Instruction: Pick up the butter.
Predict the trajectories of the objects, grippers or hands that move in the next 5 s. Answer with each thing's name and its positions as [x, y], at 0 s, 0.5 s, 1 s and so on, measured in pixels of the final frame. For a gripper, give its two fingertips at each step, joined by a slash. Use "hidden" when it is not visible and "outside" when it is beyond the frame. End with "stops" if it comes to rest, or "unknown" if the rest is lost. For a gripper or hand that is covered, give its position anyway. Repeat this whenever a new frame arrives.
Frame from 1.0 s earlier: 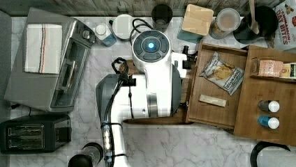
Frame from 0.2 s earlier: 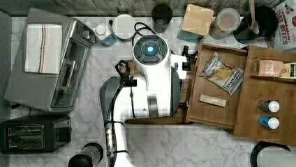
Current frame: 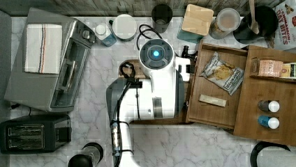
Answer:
gripper: [163, 79]/[160, 75] [183, 80]/[181, 77] [216, 87]/[215, 74] [219, 97]/[225, 76] [214, 99]/[219, 80] [215, 103]/[219, 84] [212, 108]/[216, 89] [212, 106]/[215, 87] [214, 106]/[217, 90] [214, 101]/[215, 95] [214, 101]/[215, 97]

